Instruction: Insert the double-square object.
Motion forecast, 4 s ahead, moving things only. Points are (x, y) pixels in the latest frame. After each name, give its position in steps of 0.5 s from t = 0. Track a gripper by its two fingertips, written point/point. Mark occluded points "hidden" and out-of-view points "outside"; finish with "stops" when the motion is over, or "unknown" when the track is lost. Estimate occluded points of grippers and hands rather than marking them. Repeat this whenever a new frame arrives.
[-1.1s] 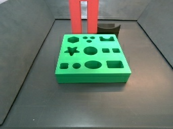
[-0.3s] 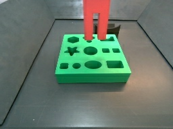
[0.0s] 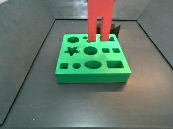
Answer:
red double-square peg: (100, 13) (106, 22) (114, 26) (117, 28) (116, 28) (116, 29) (114, 33) (112, 37) (111, 40)
gripper: outside (114, 10)/(100, 11) (120, 17)/(108, 17) (125, 19)/(113, 19) (123, 19)/(111, 19) (124, 20)/(112, 20) (122, 22)/(110, 22) (118, 30)/(107, 29) (117, 35)/(106, 35)

